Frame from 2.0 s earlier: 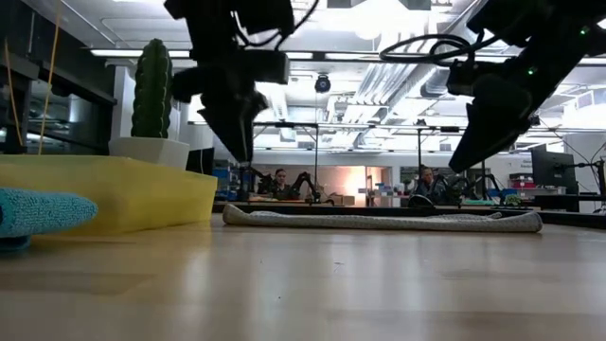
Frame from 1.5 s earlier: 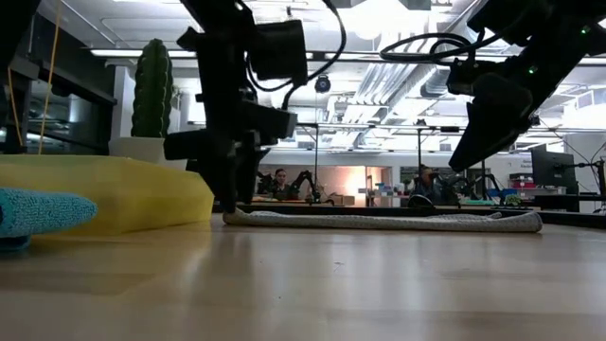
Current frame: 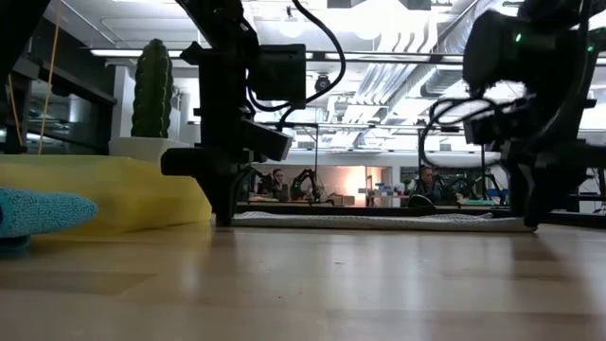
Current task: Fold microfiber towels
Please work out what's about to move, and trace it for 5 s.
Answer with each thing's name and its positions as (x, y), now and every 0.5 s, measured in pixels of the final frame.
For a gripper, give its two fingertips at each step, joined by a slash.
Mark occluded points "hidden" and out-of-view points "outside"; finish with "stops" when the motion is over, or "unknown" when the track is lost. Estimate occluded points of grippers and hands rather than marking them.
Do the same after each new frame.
robot's left gripper: (227, 224)/(227, 224) (213, 227)/(213, 227) (213, 189)/(213, 189) (230, 180)/(230, 180) (240, 192)/(240, 192) (230, 205)/(230, 205) (237, 201)/(237, 202) (237, 194)/(238, 198) (244, 177)/(243, 183) (255, 213)/(255, 217) (257, 216)/(257, 220)
robot's right gripper: (529, 223)/(518, 217) (552, 232)/(550, 232) (571, 173)/(571, 173) (535, 180)/(535, 180) (522, 189)/(522, 189) (500, 188)/(500, 188) (498, 188)/(498, 188) (491, 186)/(496, 183) (489, 185)/(497, 179) (470, 179)/(475, 178) (446, 183)/(452, 185)

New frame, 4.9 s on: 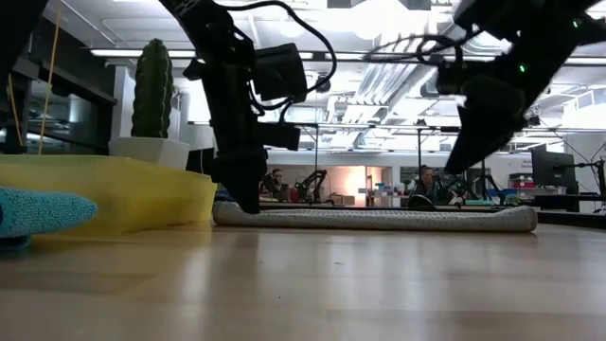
gray microfiber towel: (376, 219) (385, 219) (403, 218) (412, 218) (412, 218) (407, 218) (400, 218) (397, 218) (412, 218) (423, 215) (423, 212)
robot's left gripper: (257, 216)/(257, 220) (264, 214)/(264, 218) (289, 197)/(290, 202) (295, 160)/(296, 164) (296, 205)/(296, 205) (288, 221)/(288, 221) (274, 218)/(274, 218) (276, 218)/(276, 218) (279, 217)/(279, 217) (302, 198)/(302, 198) (297, 219)/(297, 219)
robot's right gripper: (448, 172)/(452, 174) (457, 214)/(465, 213) (485, 222)/(496, 216) (461, 192)/(477, 186) (452, 192)/(464, 187) (474, 190)/(487, 184) (501, 212)/(520, 210) (497, 219)/(517, 218) (514, 227)/(517, 227) (538, 208)/(538, 207) (506, 181)/(506, 181)

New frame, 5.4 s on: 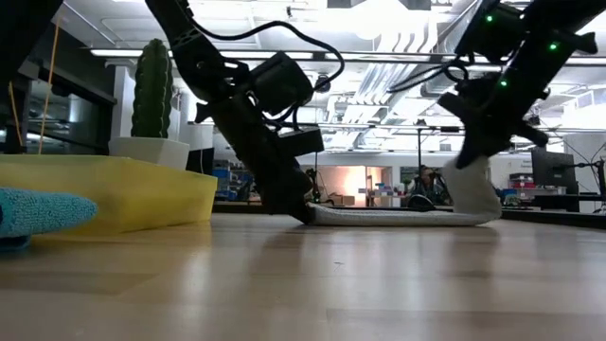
gray microfiber towel: (423, 208) (403, 210) (384, 211) (377, 210) (376, 209) (375, 212) (375, 213) (375, 213) (373, 215) (370, 214) (368, 214)
robot's left gripper: (303, 229)/(303, 229) (305, 228)/(305, 228) (305, 227)/(305, 227) (305, 227)/(305, 227) (305, 227)/(305, 227) (305, 224)/(305, 224) (278, 186)/(278, 186) (320, 164)/(320, 164) (326, 211)/(326, 211) (311, 211)/(311, 211) (298, 151)/(298, 151)
robot's right gripper: (462, 168)/(462, 168) (399, 179)/(399, 179) (353, 187)/(353, 187) (343, 179)/(343, 179) (342, 179)/(342, 179) (328, 150)/(341, 170) (355, 136)/(372, 148) (403, 179)/(420, 182) (409, 213)/(424, 215) (408, 205)/(423, 208) (402, 148)/(417, 157)

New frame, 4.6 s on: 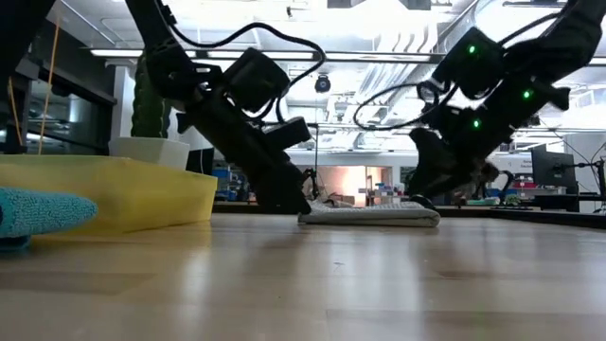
gray microfiber towel: (369, 214) (368, 214) (368, 214) (368, 214) (368, 214) (368, 214) (365, 214) (352, 203) (311, 125) (140, 63) (110, 81)
robot's left gripper: (309, 208)/(309, 208) (298, 123)/(298, 123) (244, 40)/(244, 40) (211, 22)/(211, 22) (212, 24)/(212, 24) (212, 25)/(212, 25) (212, 25)/(212, 25) outside outside outside outside
robot's right gripper: (409, 194)/(424, 197) (401, 142)/(415, 152) (400, 140)/(413, 151) (399, 138)/(413, 148) (422, 165)/(439, 174) (418, 204)/(439, 211) (409, 220)/(430, 228) (395, 193)/(396, 194) (325, 69)/(325, 69) outside outside

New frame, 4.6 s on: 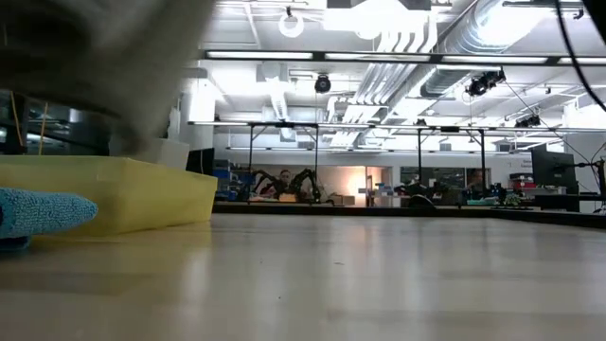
gray microfiber towel: (99, 52) (113, 89) (127, 126) (136, 152) (142, 170) stops
robot's left gripper: outside outside outside outside outside outside outside outside (107, 56)/(75, 30) outside outside
robot's right gripper: outside (138, 13)/(138, 14) (157, 102)/(157, 102) (181, 140)/(181, 140) (187, 146)/(193, 143) (234, 132)/(242, 123) (327, 146)/(333, 139) (368, 78)/(374, 86) stops

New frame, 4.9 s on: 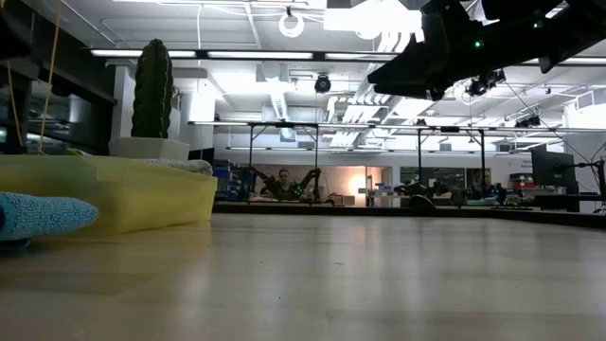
green microfiber towel: hidden hidden hidden hidden (52, 52) (230, 82) (334, 151) (322, 203) (329, 209) stops
robot's left gripper: outside outside outside outside outside outside (326, 119)/(326, 119) (352, 204)/(352, 205) (329, 116)/(313, 118) (284, 128)/(278, 121) (267, 184)/(279, 170)
robot's right gripper: (370, 79)/(375, 89) (370, 82)/(376, 92) (371, 86)/(377, 95) (371, 86)/(377, 95) (371, 86)/(377, 95) (373, 66)/(378, 77) (390, 34)/(391, 49) (390, 41)/(393, 55) stops

